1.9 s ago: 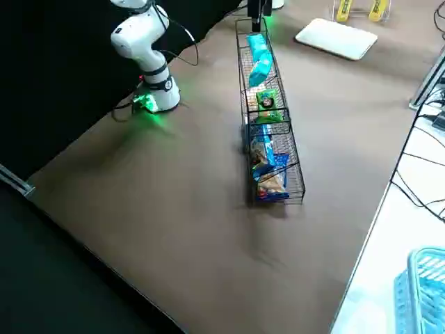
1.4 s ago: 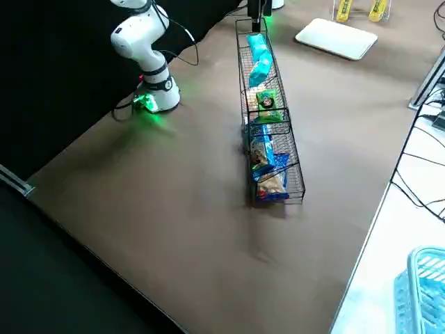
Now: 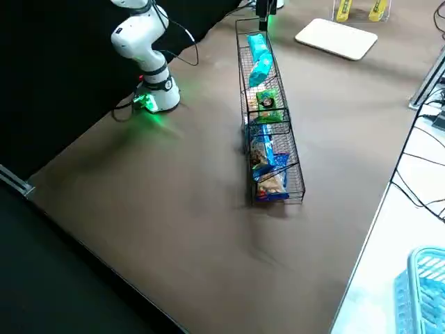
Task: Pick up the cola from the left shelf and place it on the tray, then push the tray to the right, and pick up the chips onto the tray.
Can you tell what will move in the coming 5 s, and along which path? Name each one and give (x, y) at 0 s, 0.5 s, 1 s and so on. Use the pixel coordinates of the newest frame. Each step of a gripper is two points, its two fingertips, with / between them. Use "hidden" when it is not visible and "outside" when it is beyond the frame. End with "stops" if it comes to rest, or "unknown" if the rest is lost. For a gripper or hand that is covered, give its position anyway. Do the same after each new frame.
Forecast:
left gripper: (263, 30)/(262, 24) (264, 38)/(264, 31) (266, 46)/(265, 37) (267, 53)/(266, 43) (267, 58)/(266, 48) (266, 63)/(265, 52) (266, 64)/(265, 53) (266, 63)/(266, 54) (266, 62)/(265, 54) (265, 60)/(265, 55) (265, 49)/(265, 45)

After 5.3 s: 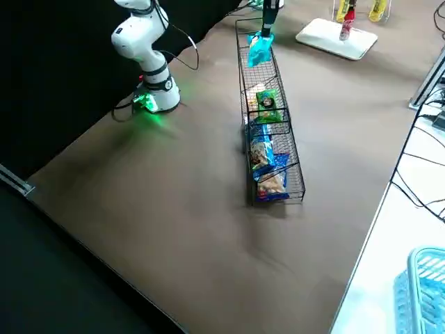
teal chips bag: (260, 49) (262, 46) (263, 42) (268, 31) (276, 28) (283, 24) (290, 22) (295, 31) (297, 37) (298, 41) (299, 43)
red cola bottle: (347, 23) (346, 23) (346, 23) (346, 23) (346, 23) (346, 23) (346, 23) (346, 23) (346, 23) (343, 25) (336, 33)
white tray: (337, 39) (337, 39) (337, 39) (337, 39) (337, 39) (337, 39) (337, 39) (337, 39) (337, 39) (334, 41) (327, 49)
left gripper: (266, 36)/(266, 33) (267, 33)/(267, 29) (270, 29)/(270, 25) (275, 21)/(275, 17) (283, 19)/(283, 15) (291, 16)/(290, 13) (299, 16)/(298, 13) (305, 27)/(303, 24) (307, 34)/(305, 31) (307, 38)/(305, 35) (309, 41)/(307, 38)
right gripper: (352, 7)/(351, 3) (351, 7)/(350, 3) (350, 7)/(350, 3) outside outside outside (352, 29)/(350, 27) (351, 29)/(349, 27) (351, 29)/(349, 27) (349, 31)/(347, 29) (341, 38)/(340, 36)

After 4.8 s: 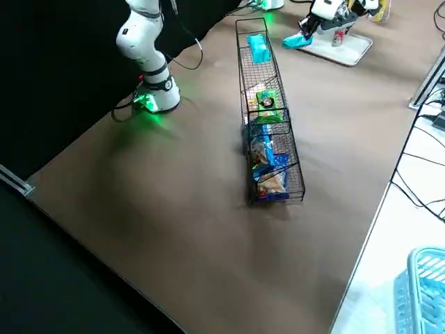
teal chips bag: (298, 41) (302, 47) (304, 54) (304, 63) (302, 71) (296, 78) (293, 83) stops
red cola bottle: (340, 29) (330, 40) (320, 48) (311, 54) (304, 59) stops
white tray: (331, 44) (321, 56) (312, 64) (302, 71) (296, 76) stops
left gripper: (307, 39)/(305, 35) (312, 45)/(310, 42) (313, 53)/(311, 49) (313, 62)/(311, 58) (311, 70)/(309, 66) (304, 78)/(303, 73) (301, 81)/(299, 75) (303, 78)/(300, 69) (313, 69)/(310, 60) (321, 58)/(318, 49) (310, 50)/(307, 42)
right gripper: (346, 34)/(344, 32) (335, 45)/(334, 42) (329, 50)/(328, 48) (325, 54)/(324, 52) (327, 53)/(325, 51) (344, 40)/(342, 38) (354, 33)/(353, 31) outside outside outside outside

